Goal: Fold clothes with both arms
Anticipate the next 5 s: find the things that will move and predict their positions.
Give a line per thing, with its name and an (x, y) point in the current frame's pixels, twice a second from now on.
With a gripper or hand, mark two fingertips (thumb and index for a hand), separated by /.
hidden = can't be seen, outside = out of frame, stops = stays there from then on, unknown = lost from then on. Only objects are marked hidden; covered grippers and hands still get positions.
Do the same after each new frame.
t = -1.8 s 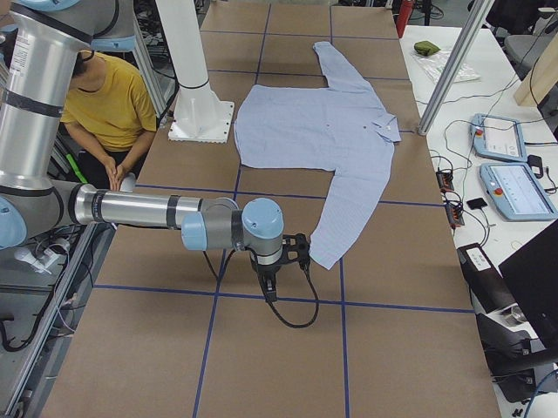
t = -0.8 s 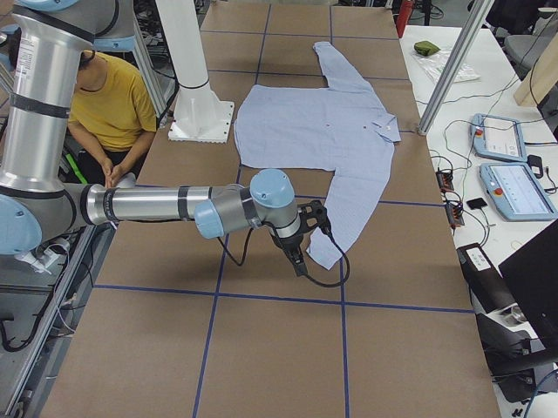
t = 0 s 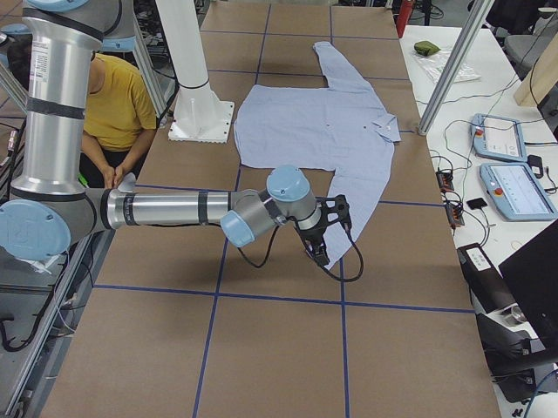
light blue shirt: (325, 139) (325, 139) (325, 139) (325, 139) (325, 139) (325, 139) (325, 139) (324, 136) (323, 132) (321, 128) (320, 125)
hand on the right: (116, 177)/(114, 186) (116, 176)/(114, 185) (117, 174)/(114, 184) (118, 175)/(115, 184) (119, 176)/(116, 184) (120, 176)/(116, 185) (121, 177)/(117, 185) (119, 179)/(116, 188) (115, 184)/(113, 192) (112, 188)/(111, 196) (110, 188)/(109, 197)
robot's right gripper: (322, 232)/(326, 260) (331, 222)/(327, 247) (327, 233)/(323, 251) (320, 237)/(318, 251) (316, 242)/(314, 255) (315, 244)/(313, 256) (314, 248)/(312, 257) (317, 240)/(317, 240) (346, 183)/(346, 183) (361, 116)/(361, 116) (355, 93)/(355, 93)

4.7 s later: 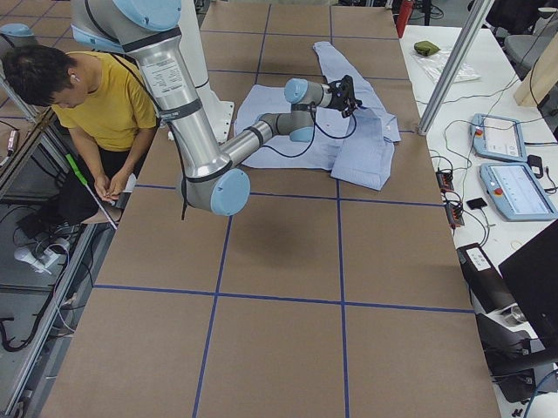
hand on the left: (110, 189)/(107, 199) (109, 188)/(107, 198) (108, 188)/(107, 197) (104, 185)/(102, 194) (100, 182)/(97, 190) (99, 178)/(97, 186) (98, 175)/(96, 181) (96, 175)/(94, 182) stops
hand on the right: (111, 189)/(110, 198) (109, 188)/(108, 196) (107, 186)/(107, 195) (106, 182)/(104, 190) (104, 177)/(102, 185) (103, 177)/(103, 183) (102, 176)/(104, 181) (100, 174)/(101, 180) (98, 173)/(98, 179) stops
robot's left gripper: outside outside outside outside outside outside (332, 11)/(323, 18) (328, 28)/(323, 35) (320, 40)/(318, 44) (318, 45)/(317, 48) (317, 49)/(317, 49)
robot's right gripper: (360, 104)/(360, 104) (351, 91)/(351, 91) (338, 97)/(338, 97) (334, 93)/(334, 93) (333, 78)/(331, 88) (347, 76)/(344, 89) (353, 98)/(353, 113) (351, 125)/(355, 142) (344, 139)/(350, 160) (341, 144)/(347, 165) (341, 144)/(347, 166)

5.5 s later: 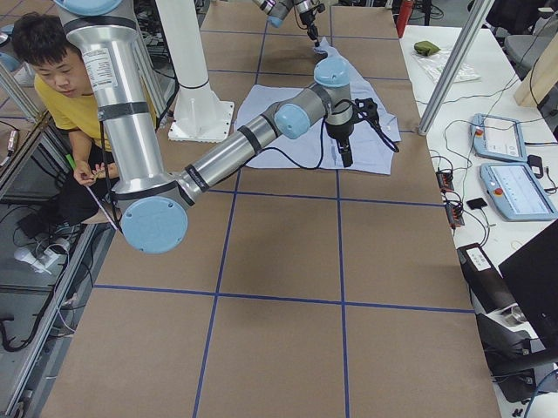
robot's left gripper: (317, 48)/(317, 48) (326, 45)/(326, 45) (334, 63)/(334, 63) (333, 92)/(333, 92) (334, 105)/(334, 105) (328, 113)/(328, 113) (322, 118)/(322, 118) (319, 120)/(314, 121) (317, 111)/(309, 115) (306, 85)/(297, 90) (294, 74)/(288, 80)
robot's right gripper: (341, 144)/(347, 166) (341, 144)/(347, 166) (341, 144)/(347, 166) (341, 144)/(348, 165) (341, 144)/(347, 166) (342, 144)/(348, 166) (342, 143)/(348, 165) (343, 141)/(348, 163) (332, 130)/(334, 151) (301, 123)/(299, 143) (273, 125)/(270, 143)

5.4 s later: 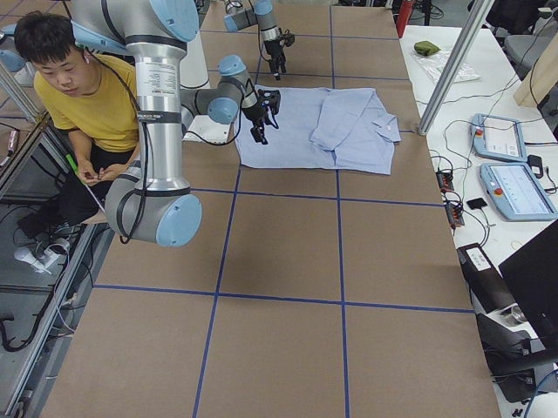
hand on the left: (97, 175)/(96, 182) (97, 175)/(96, 182) (98, 176)/(97, 182) (97, 176)/(96, 182) (97, 176)/(96, 183) (97, 176)/(96, 183) (96, 176)/(94, 183) (96, 175)/(93, 182) (94, 173)/(90, 180) (101, 168)/(96, 177) (120, 164)/(114, 176)
robot's left gripper: (284, 75)/(278, 82) (267, 80)/(263, 87) (260, 85)/(258, 90) stops
robot's right gripper: (269, 126)/(266, 144) (269, 126)/(266, 144) (269, 126)/(266, 144) (269, 126)/(266, 143) (270, 126)/(267, 144) (270, 126)/(267, 144) (268, 129)/(265, 149) (264, 146)/(259, 165) (254, 156)/(249, 171) (250, 158)/(247, 168) (250, 158)/(247, 164)

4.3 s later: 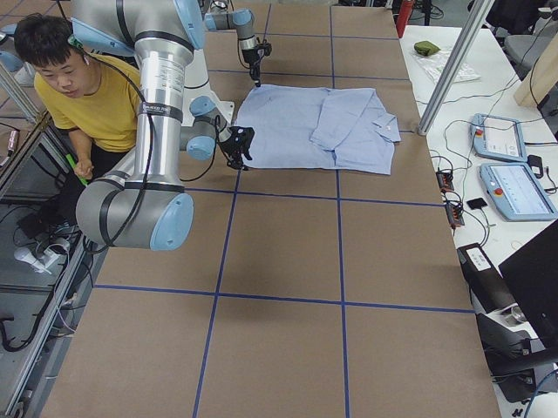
light blue shirt: (316, 129) (316, 129) (316, 129) (316, 129) (316, 129) (316, 127) (299, 120) (303, 122) (308, 124) (313, 127) (315, 128)
hand on the left: (92, 171)/(87, 178) (111, 166)/(105, 177) (120, 165)/(114, 177) (111, 170)/(107, 180) (101, 175)/(99, 183) (96, 177)/(94, 183) stops
robot's left gripper: (258, 88)/(258, 89) (259, 88)/(259, 88) (259, 88)/(259, 88) (259, 88)/(259, 88) (259, 88)/(259, 88) (258, 83)/(258, 83) (243, 52)/(243, 52) (246, 45)/(246, 45) (274, 56)/(274, 56) (303, 55)/(303, 55) (319, 69)/(319, 69)
robot's right gripper: (251, 160)/(247, 170) (250, 156)/(247, 163) (249, 160)/(246, 166) (247, 162)/(244, 168) (245, 165)/(245, 166) (245, 155)/(245, 156) (232, 124)/(231, 124) (239, 116)/(239, 116) (275, 108)/(275, 109) (307, 120)/(307, 120) (323, 135)/(323, 136)

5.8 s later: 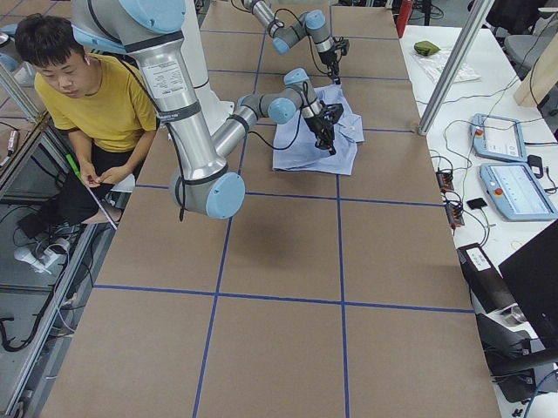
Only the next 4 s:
robot's left gripper: (338, 85)/(338, 85) (340, 84)/(340, 84) (340, 84)/(340, 84) (336, 83)/(334, 87) (321, 69)/(315, 77) (302, 78)/(297, 84) (292, 87)/(288, 92) (288, 89)/(284, 95) (287, 91)/(283, 95)
robot's right gripper: (334, 155)/(334, 155) (339, 161)/(339, 162) (343, 155)/(341, 159) (346, 147)/(343, 158) (344, 140)/(340, 157) stops

